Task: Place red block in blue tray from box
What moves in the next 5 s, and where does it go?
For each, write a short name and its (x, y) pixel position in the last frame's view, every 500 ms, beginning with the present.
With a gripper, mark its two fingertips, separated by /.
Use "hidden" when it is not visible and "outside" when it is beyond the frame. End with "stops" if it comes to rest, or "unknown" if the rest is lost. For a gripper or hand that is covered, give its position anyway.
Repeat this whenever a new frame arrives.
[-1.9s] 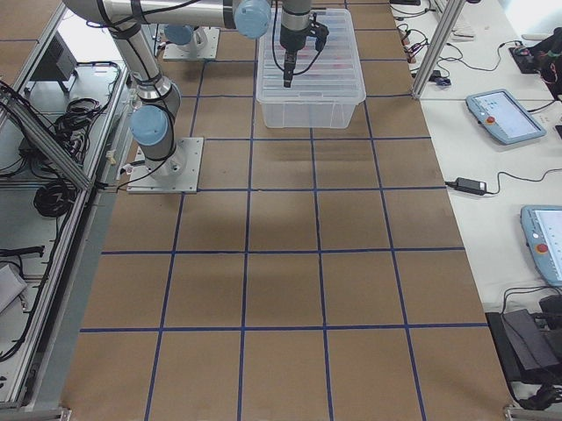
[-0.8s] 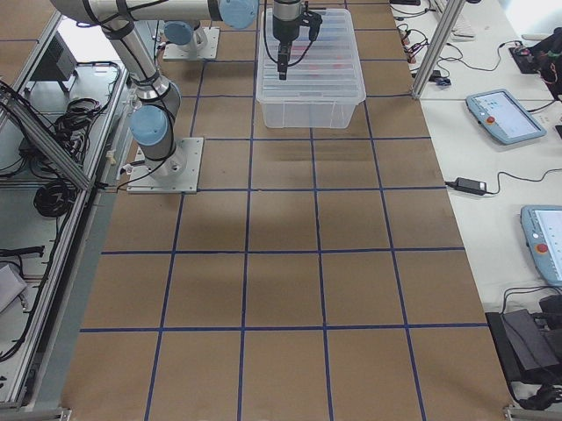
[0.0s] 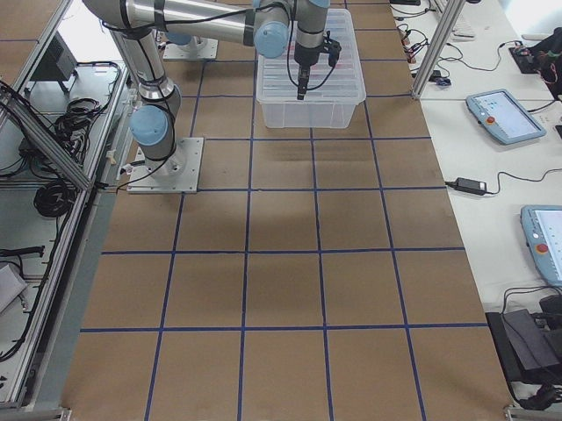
clear plastic box lid: (309, 52) (309, 52) (309, 52) (310, 53) (311, 55) (311, 62) (312, 69) (312, 75) (311, 80) (310, 84) (310, 87)
robot's left gripper: outside outside outside outside outside outside outside outside outside (302, 9)/(302, 20) (303, 21)/(303, 32)
robot's right gripper: (303, 82)/(301, 100) (311, 93)/(310, 111) (312, 97)/(311, 114) (313, 100)/(311, 117) (313, 103)/(312, 120) (315, 111)/(314, 127) (316, 119)/(315, 135) (316, 129)/(316, 146) (315, 135)/(316, 153) (314, 139)/(316, 157) (314, 141)/(315, 159)

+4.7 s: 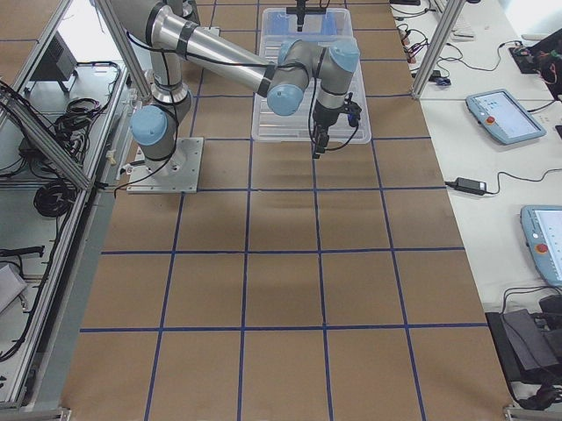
robot's left gripper: (303, 14)/(302, 26) (303, 25)/(303, 36) (303, 31)/(303, 43) (304, 35)/(305, 46) (306, 40)/(307, 51) (303, 47)/(304, 55) (304, 45)/(305, 50) (310, 19)/(311, 24) outside outside (305, 9)/(305, 12)
robot's right gripper: (314, 140)/(315, 158) (314, 142)/(315, 159) (314, 142)/(315, 159) (315, 143)/(317, 160) (319, 140)/(321, 158) (326, 127)/(328, 144) (323, 125)/(324, 142) (322, 126)/(324, 143) (322, 127)/(323, 145) (321, 136)/(323, 154) (316, 150)/(318, 168)

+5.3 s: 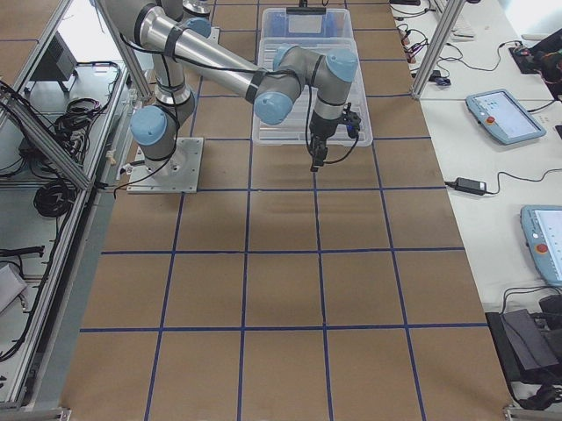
clear plastic box lid: (311, 89) (311, 89) (311, 87) (311, 78) (311, 70) (311, 63) (310, 56) stops
robot's left gripper: (303, 15)/(303, 18) (307, 6)/(307, 14) outside outside outside outside outside outside outside stops
robot's right gripper: (312, 152)/(314, 171) (308, 152)/(310, 171) (309, 148)/(310, 167) (310, 137)/(313, 156) (311, 123)/(314, 141) (311, 113)/(315, 129) (310, 107)/(315, 124) (311, 101)/(316, 118) (301, 85)/(302, 102) (290, 68)/(288, 86) (288, 65)/(286, 83)

